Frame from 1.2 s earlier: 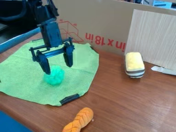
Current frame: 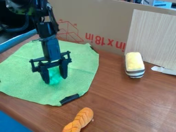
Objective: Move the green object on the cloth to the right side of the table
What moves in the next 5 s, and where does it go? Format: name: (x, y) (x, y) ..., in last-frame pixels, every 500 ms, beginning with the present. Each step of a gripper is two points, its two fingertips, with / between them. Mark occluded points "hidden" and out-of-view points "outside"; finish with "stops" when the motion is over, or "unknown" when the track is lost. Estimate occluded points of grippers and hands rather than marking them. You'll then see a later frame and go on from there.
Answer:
green rubber toy: (54, 75) (49, 73) (48, 72) (49, 72) (49, 72) (49, 72) (49, 72) (49, 72) (51, 72) (56, 71) (73, 69)
black robot gripper: (48, 84)/(65, 79) (52, 84)/(59, 82) (56, 83)/(60, 82) (51, 78)/(58, 76) (34, 62)/(51, 54) (36, 65)/(52, 56) (39, 67)/(53, 59) (42, 71)/(55, 62) (45, 72)/(57, 63) (50, 73)/(60, 63) (67, 72)/(78, 61)

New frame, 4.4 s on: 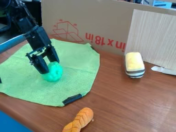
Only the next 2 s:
green rubber toy: (52, 72) (70, 70) (88, 73) (107, 82) (126, 92)
black robot gripper: (46, 73)/(57, 64) (63, 72)/(75, 61) (81, 75)/(92, 63) (99, 84)/(107, 72) (117, 93)/(123, 81)

